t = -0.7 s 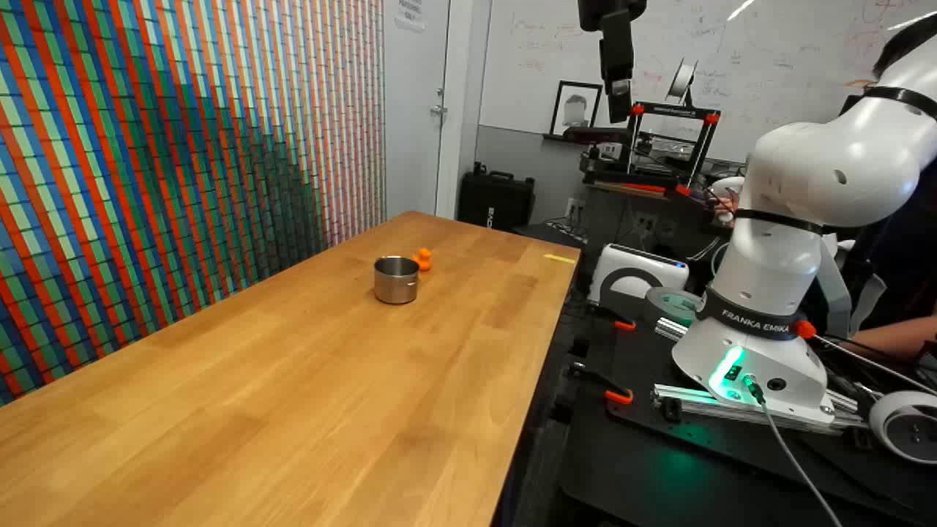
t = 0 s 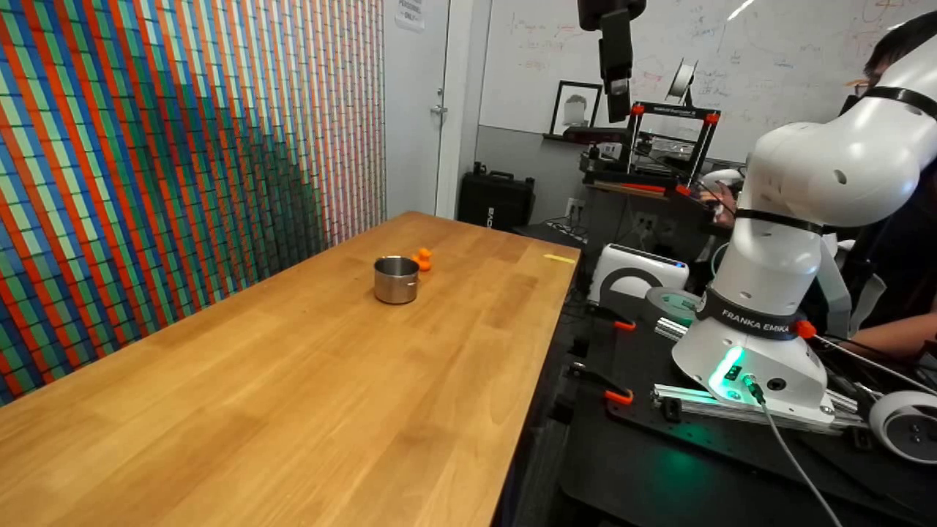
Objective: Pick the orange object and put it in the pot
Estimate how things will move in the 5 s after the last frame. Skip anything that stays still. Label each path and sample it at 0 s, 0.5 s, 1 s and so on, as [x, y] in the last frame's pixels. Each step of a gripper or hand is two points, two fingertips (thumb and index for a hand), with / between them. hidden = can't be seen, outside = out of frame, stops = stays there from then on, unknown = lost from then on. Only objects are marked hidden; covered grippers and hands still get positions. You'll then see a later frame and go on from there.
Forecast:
orange toy: [422, 259] [422, 259] [422, 259] [422, 259] [422, 259] [422, 259] [422, 259] [423, 259] [418, 242] [410, 228] [401, 239]
human hand: [714, 187]/[701, 189] [679, 187]/[667, 190] [643, 187]/[632, 191] [610, 190]/[599, 194] [590, 199]/[576, 204] [586, 204]/[572, 209] [589, 214]/[574, 218] [594, 210]/[579, 216] [616, 195]/[601, 201] [632, 185]/[616, 191] [616, 191]/[600, 197]
gripper: [616, 121]/[618, 118] [531, 126]/[518, 136] [485, 141]/[466, 153] [473, 178]/[453, 189] [451, 224]/[431, 237] [431, 241]/[411, 256] [440, 248]/[420, 264] [433, 262]/[423, 271] [427, 257]/[418, 264] [422, 218]/[413, 224] [411, 230]/[402, 235]

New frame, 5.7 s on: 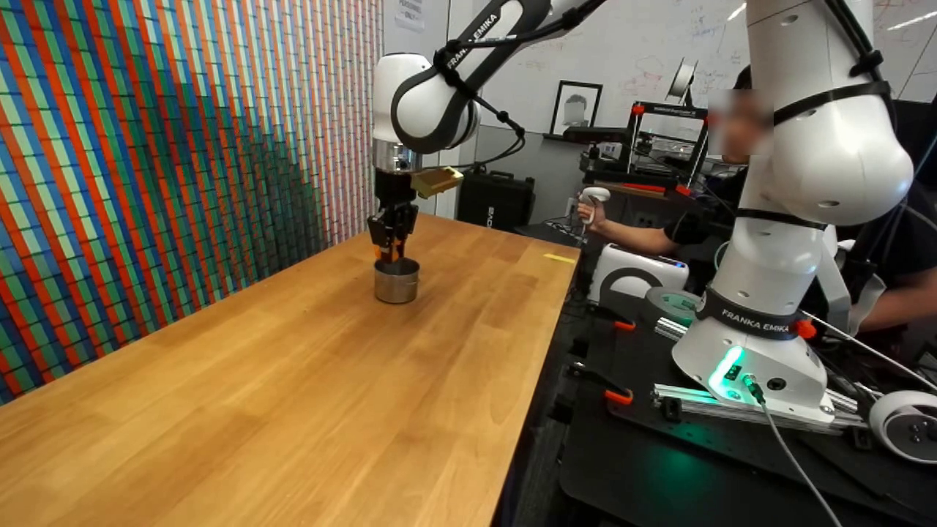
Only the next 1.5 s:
human hand: [594, 199]/[580, 205] [612, 173]/[599, 179] [654, 142]/[639, 149] [679, 154]/[663, 160]
gripper: [398, 256]/[388, 263] [407, 246]/[387, 257] [422, 183]/[400, 194] [461, 135]/[444, 142]

